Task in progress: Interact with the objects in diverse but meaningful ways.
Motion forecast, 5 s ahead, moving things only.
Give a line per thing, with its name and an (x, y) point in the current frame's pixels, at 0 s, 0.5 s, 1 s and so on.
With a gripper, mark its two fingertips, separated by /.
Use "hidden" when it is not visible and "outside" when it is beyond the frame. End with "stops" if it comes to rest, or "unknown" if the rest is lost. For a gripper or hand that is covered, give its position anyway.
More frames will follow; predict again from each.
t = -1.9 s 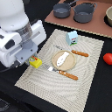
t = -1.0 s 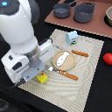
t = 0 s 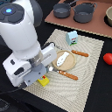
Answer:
white toy fish: (62, 59) (62, 59) (62, 59) (62, 59) (62, 59) (62, 59) (62, 59) (62, 59) (62, 59) (65, 56) (68, 54)
gripper: (29, 79)/(44, 69) (36, 66)/(52, 55) (46, 56)/(63, 48) (48, 52)/(67, 50) (52, 49)/(69, 52) (57, 46)/(73, 51) (58, 47)/(73, 53) (56, 52)/(69, 57) (56, 53)/(66, 56) (60, 54)/(64, 56) (65, 53)/(70, 54)

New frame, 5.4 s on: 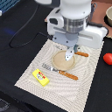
white toy fish: (71, 51) (68, 59) (66, 69) (64, 79) (63, 88) (62, 91) (62, 93) stops
gripper: (70, 46)/(74, 48) (66, 53)/(71, 54) (57, 65)/(62, 64) (51, 78)/(57, 77) (56, 83)/(62, 81) (56, 88)/(61, 87) (58, 88)/(70, 85) (65, 75)/(87, 69) (77, 57)/(99, 50) (86, 46)/(105, 39) (88, 36)/(105, 29)

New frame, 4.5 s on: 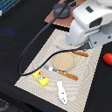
gripper: (86, 46)/(105, 39) (88, 36)/(105, 29) (88, 24)/(103, 17) (84, 21)/(97, 14) (79, 25)/(90, 19) (74, 27)/(86, 21) (71, 30)/(82, 25) (66, 35)/(78, 31) (62, 38)/(75, 35) (62, 39)/(72, 37) (65, 38)/(73, 36)

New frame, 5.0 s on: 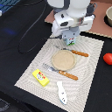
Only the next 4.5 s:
light blue milk carton: (70, 38) (63, 36) (56, 38) (46, 44) (38, 50) stops
gripper: (65, 38)/(73, 36) (59, 33)/(67, 32) (49, 36)/(58, 36) (39, 44)/(48, 44) (31, 48)/(41, 49) (29, 43)/(45, 43) (27, 25)/(46, 24) (32, 14)/(52, 12) (39, 17)/(59, 15) (41, 23)/(59, 21)

